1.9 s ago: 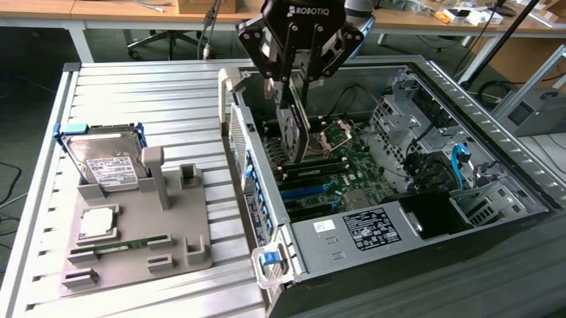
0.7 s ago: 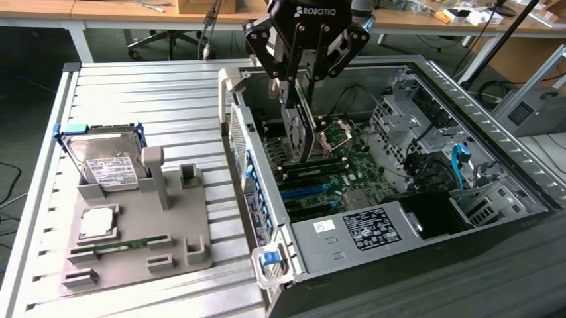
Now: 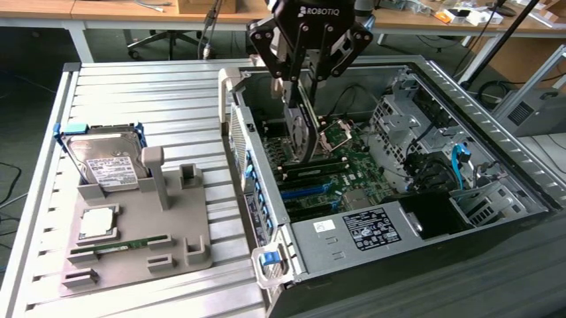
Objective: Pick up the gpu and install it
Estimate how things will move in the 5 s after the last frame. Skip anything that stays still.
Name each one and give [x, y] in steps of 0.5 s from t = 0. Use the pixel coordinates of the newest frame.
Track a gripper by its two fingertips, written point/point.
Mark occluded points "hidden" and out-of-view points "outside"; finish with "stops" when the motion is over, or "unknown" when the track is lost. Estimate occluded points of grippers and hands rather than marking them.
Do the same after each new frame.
graphics card: [298, 119] [299, 119] [300, 119] [302, 118] [305, 118] [307, 118] [310, 117] [315, 117] [319, 117] [324, 117] [329, 118]
gripper: [306, 101]/[292, 102] [307, 101]/[293, 102] [308, 101]/[294, 102] [310, 101]/[297, 101] [313, 101]/[299, 101] [316, 101]/[303, 101] [319, 101]/[306, 101] [323, 100]/[310, 101] [327, 101]/[314, 101] [330, 101]/[317, 102] [336, 103]/[323, 103]

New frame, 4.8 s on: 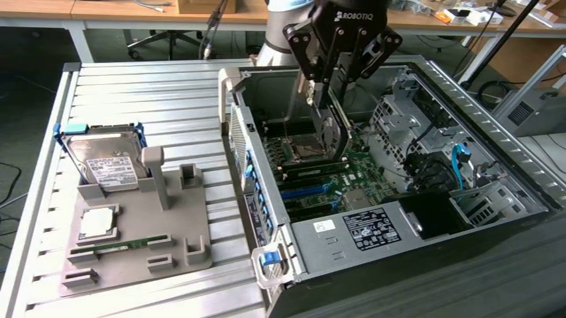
graphics card: [326, 117] [333, 118] [342, 118] [355, 118] [362, 115] [369, 112] [376, 109] [378, 108] [376, 109] [374, 110] [371, 111]
gripper: [334, 102]/[321, 103] [340, 103]/[328, 104] [348, 105]/[336, 106] [363, 107]/[351, 107] [376, 108]/[364, 109] [391, 103]/[380, 104] [389, 99]/[379, 99] [387, 94]/[376, 95] [383, 95]/[373, 95] [382, 99]/[372, 100] [381, 104]/[371, 104]

